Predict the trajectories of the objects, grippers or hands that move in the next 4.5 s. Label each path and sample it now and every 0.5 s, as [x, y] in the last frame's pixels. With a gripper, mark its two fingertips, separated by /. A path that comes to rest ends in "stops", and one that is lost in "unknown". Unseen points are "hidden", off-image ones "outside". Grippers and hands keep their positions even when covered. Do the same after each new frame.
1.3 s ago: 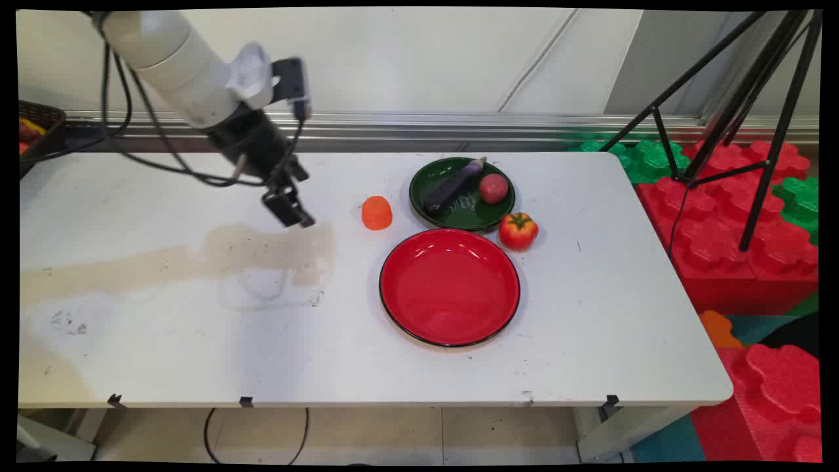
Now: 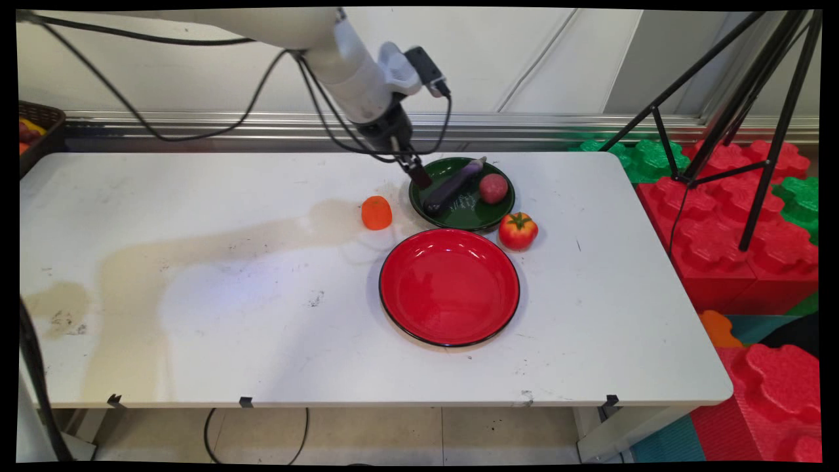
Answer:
purple eggplant: [454, 185] [454, 185] [454, 185] [454, 176] [454, 166] [454, 155] [443, 176] [440, 210] [444, 252] [446, 274]
black robot gripper: [426, 186]/[418, 168] [443, 193]/[433, 174] [460, 200]/[448, 180] [463, 189]/[449, 171] [464, 176]/[449, 159] [464, 163]/[448, 148] [453, 186]/[437, 168] [451, 222]/[435, 202] [454, 266]/[439, 245] [456, 290]/[440, 267]

